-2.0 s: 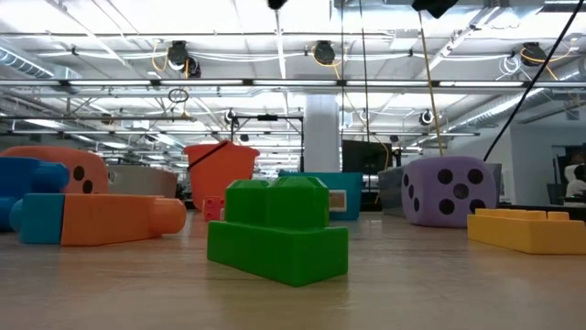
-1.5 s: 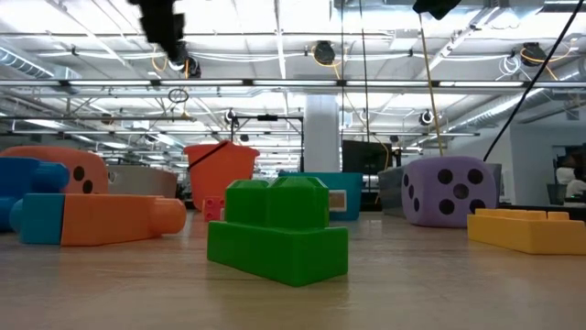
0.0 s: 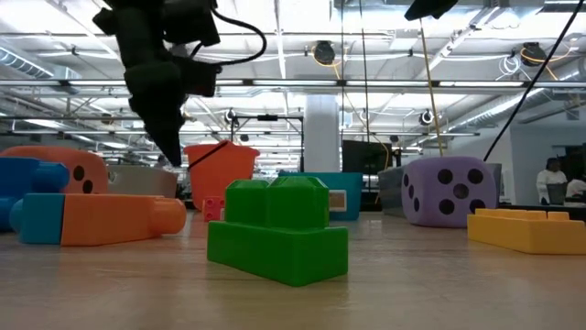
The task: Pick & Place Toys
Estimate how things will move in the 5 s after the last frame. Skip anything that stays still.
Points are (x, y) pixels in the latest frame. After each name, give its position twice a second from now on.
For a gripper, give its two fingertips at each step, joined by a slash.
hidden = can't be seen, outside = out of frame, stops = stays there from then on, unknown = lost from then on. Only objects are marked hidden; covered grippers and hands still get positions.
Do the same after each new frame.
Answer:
robot's left gripper: (181, 168)/(181, 162) (184, 196)/(182, 197) (172, 218)/(170, 223) (185, 208)/(189, 205) (280, 57)/(287, 38) outside outside outside outside outside outside
robot's right gripper: (417, 10)/(407, 23) (416, 13)/(406, 26) (416, 13)/(407, 26) (410, 6)/(401, 20) outside outside outside outside outside outside (305, 75)/(307, 82)

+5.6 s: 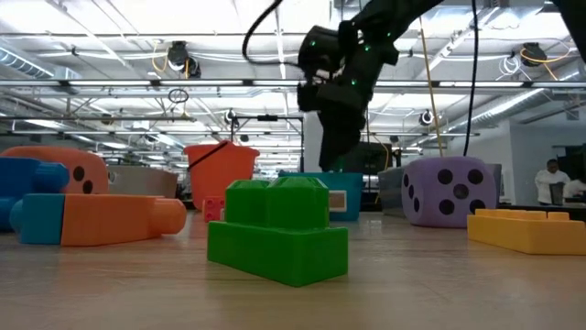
robot's right gripper: (328, 174)/(330, 177) (326, 173)/(330, 177) (296, 40)/(298, 69) outside outside outside outside outside outside outside/(567, 149) outside/(427, 1)

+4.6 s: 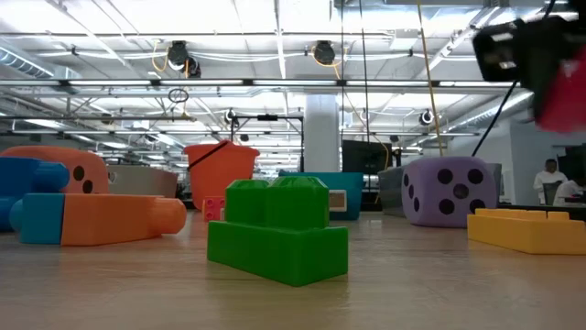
robot's left gripper: outside outside outside outside outside outside outside outside outside outside (328, 58)/(335, 51)
robot's right gripper: outside/(521, 109) outside outside outside outside/(336, 6) outside outside outside outside outside (388, 11)/(386, 34)

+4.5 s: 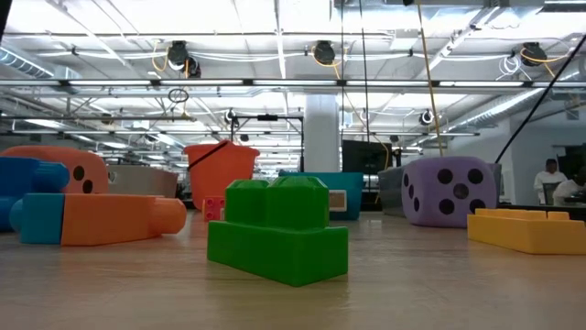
red toy block: hidden hidden hidden (334, 153) (343, 165) (348, 171) stops
robot's left gripper: outside (328, 58)/(335, 51) (335, 117)/(342, 111) (327, 157)/(335, 151) (344, 159)/(353, 151) (339, 133)/(349, 118) outside outside outside outside outside
robot's right gripper: outside (388, 11)/(386, 34) (416, 80)/(415, 105) (441, 119)/(440, 142) (431, 112)/(430, 135) (424, 102)/(423, 127) outside outside outside outside outside

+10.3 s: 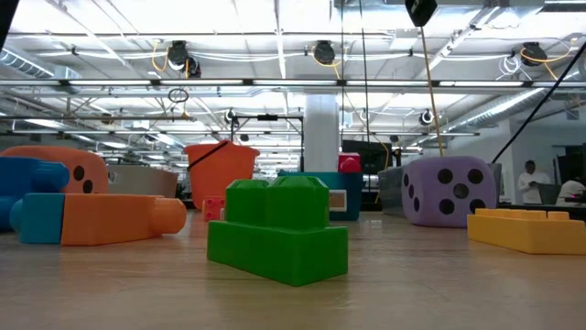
small yellow toy block: hidden hidden hidden hidden (305, 72) (313, 138) hidden hidden hidden hidden hidden
robot's left gripper: outside outside outside outside (308, 59)/(308, 59) (316, 124)/(316, 124) (311, 126)/(315, 119) outside outside outside outside
robot's right gripper: outside outside outside outside outside/(392, 11) (396, 6)/(393, 33) (393, 11)/(392, 37) outside/(389, 20) outside/(388, 6) stops

